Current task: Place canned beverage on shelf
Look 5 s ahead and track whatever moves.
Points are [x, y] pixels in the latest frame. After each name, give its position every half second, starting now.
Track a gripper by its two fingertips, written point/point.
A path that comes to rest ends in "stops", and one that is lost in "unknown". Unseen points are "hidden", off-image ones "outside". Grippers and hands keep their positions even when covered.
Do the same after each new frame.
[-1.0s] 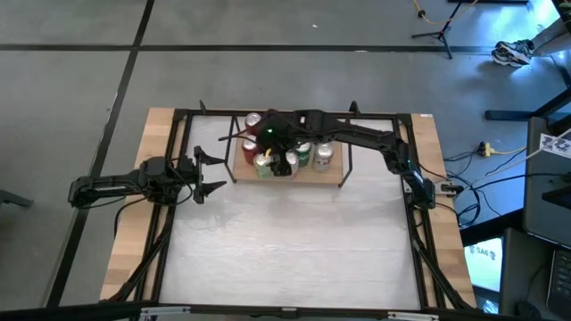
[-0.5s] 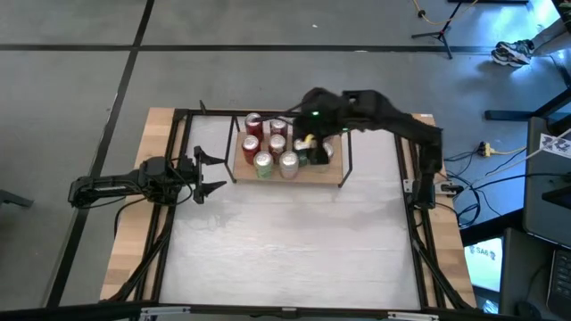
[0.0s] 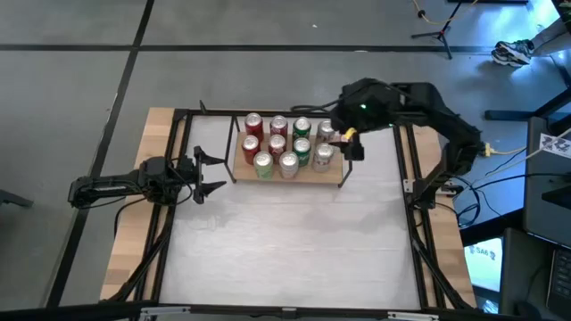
robot's right gripper: [327, 142]/[326, 114] [347, 147]/[353, 121] [372, 157]/[381, 135] [387, 161]/[393, 140] [373, 166]/[379, 146] [360, 173]/[365, 153] [358, 177]/[361, 161] [359, 171]/[359, 167] stops

